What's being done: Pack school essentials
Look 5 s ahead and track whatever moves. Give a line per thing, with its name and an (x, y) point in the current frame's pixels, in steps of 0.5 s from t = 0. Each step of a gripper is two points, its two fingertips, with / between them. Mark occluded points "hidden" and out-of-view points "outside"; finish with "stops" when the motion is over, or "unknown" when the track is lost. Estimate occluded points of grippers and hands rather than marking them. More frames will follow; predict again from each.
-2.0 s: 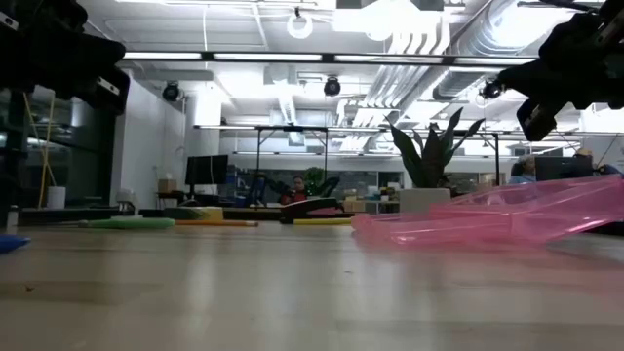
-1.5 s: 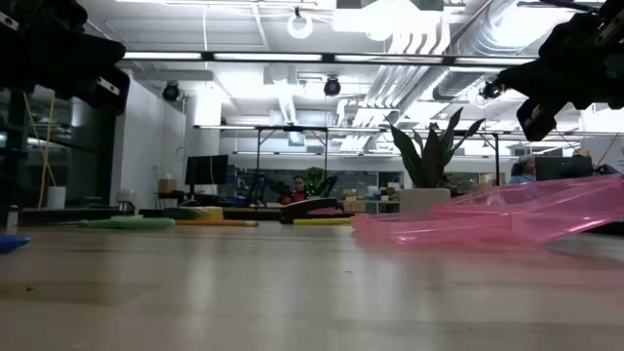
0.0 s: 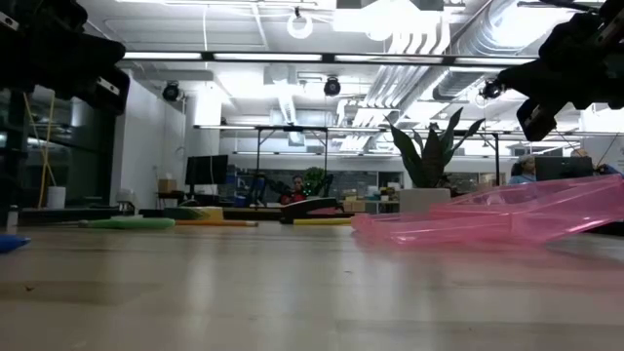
yellow and green crayon box: (193, 214) (193, 214) (193, 214) (193, 214) (193, 214) (193, 214) (193, 214) (193, 214) (196, 213) (200, 212) (207, 207)
robot's left gripper: (127, 54)/(127, 54) (128, 54)/(127, 54) (128, 37)/(128, 37) outside (203, 87)/(209, 79) (171, 169)/(182, 167) (204, 177)/(214, 176) (192, 204)/(202, 201) (191, 205)/(198, 203) (198, 204)/(198, 204) (203, 186)/(203, 186)

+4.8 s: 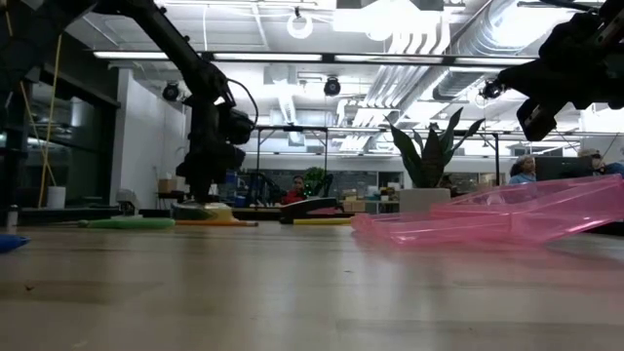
yellow and green crayon box: (202, 212) (215, 199) (214, 214) (214, 214) (214, 214) (214, 214) (219, 205) (251, 137) (266, 59) (275, 26) (292, 2)
robot's left gripper: (199, 198)/(199, 198) (211, 174)/(211, 174) (235, 173)/(235, 173) (228, 170)/(233, 171) (218, 189)/(229, 194) (215, 207)/(225, 214) (222, 204)/(223, 204) (255, 117)/(255, 117) (264, 29)/(264, 29) outside outside
robot's right gripper: (499, 81)/(499, 81) (499, 81)/(499, 81) (499, 80)/(499, 81) (499, 81)/(499, 81) (499, 81)/(499, 81) (499, 81)/(499, 81) (499, 81)/(499, 81) (499, 81)/(499, 81) (499, 81)/(499, 81) (489, 79)/(489, 79) (481, 33)/(481, 33)

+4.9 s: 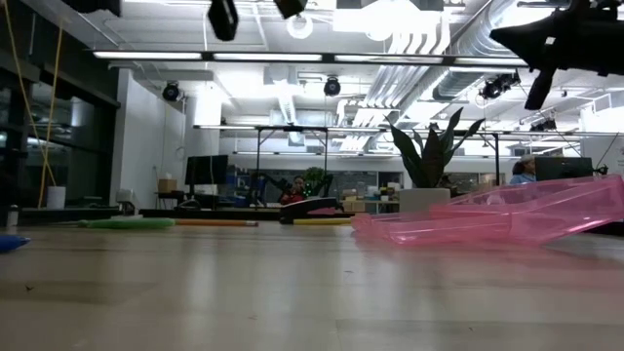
yellow and green crayon box: (292, 2) hidden hidden hidden hidden hidden (427, 18) (440, 59) (462, 127) (481, 184) (488, 193)
robot's left gripper: outside outside outside outside outside outside outside (234, 28)/(238, 15) (236, 37)/(240, 24) stops
robot's right gripper: (487, 35)/(487, 35) outside outside outside outside outside outside (469, 113)/(469, 114) (474, 169)/(471, 167) (482, 188)/(478, 186) (491, 191)/(482, 185)

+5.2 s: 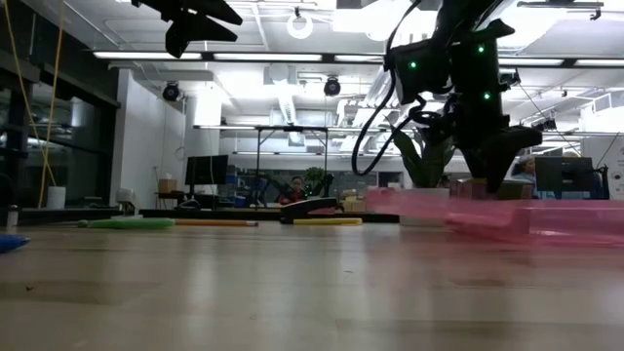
yellow and green crayon box: (491, 197) (511, 208) (530, 218) (526, 220) (515, 220) (507, 219) stops
robot's left gripper: (236, 37)/(240, 23) (236, 36)/(240, 23) (236, 36)/(240, 23) (235, 37)/(240, 23) (235, 38)/(240, 25) (235, 38)/(240, 25) (243, 8)/outside outside (230, 6)/outside outside outside
robot's right gripper: (495, 190)/(482, 183) (503, 159)/(492, 157) (549, 189)/(546, 190) (530, 222)/(530, 222) (510, 225)/(510, 225) (498, 215)/(498, 215) (441, 73)/(441, 73) outside outside outside (428, 3)/(428, 3)

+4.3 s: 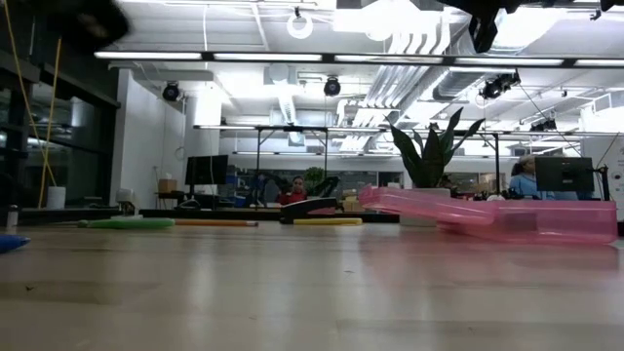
pink-handled scissors: hidden hidden hidden hidden (108, 40) (256, 42) (308, 68) (323, 69) (336, 68) (394, 73) (464, 103)
robot's left gripper: (50, 22)/outside outside outside outside (191, 10)/(191, 9) (258, 35)/(258, 35) (307, 66)/(307, 66) (316, 55)/(317, 55) (318, 55)/(321, 51) (304, 20)/outside outside
robot's right gripper: outside (428, 1)/(428, 1) (428, 5)/(428, 5) (428, 7)/(428, 7) (426, 5)/(426, 5) (380, 21)/(383, 39) (337, 31)/(348, 51) (325, 37)/(338, 52) (329, 42)/(331, 44) (391, 42)/(392, 43) (456, 82)/(456, 83)

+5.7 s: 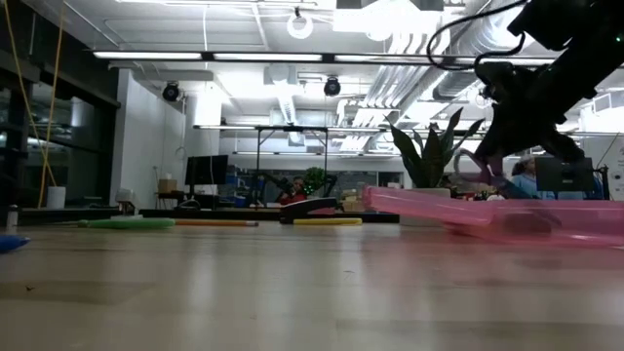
yellow and green crayon box: (521, 220) (532, 221) (535, 221) (535, 221) (535, 221) (536, 221) (543, 222) (554, 223) (561, 224) stops
translucent pink pencil case: (503, 216) (507, 217) (507, 217) (507, 217) (507, 217) (508, 217) (512, 218) (516, 218) stops
pink-handled scissors: (502, 185) (509, 200) (505, 205) (506, 214) (506, 214) (509, 214) (517, 214) (526, 216) (533, 218) stops
robot's right gripper: (477, 161)/(477, 161) (481, 179)/(485, 182) (476, 174)/(493, 188) (500, 149)/(518, 162) (469, 172)/(471, 173) (462, 198)/(462, 198) (474, 203)/(474, 203) (453, 164)/(453, 164) (479, 195)/(479, 195) (524, 187)/(524, 187) (541, 181)/(541, 181)

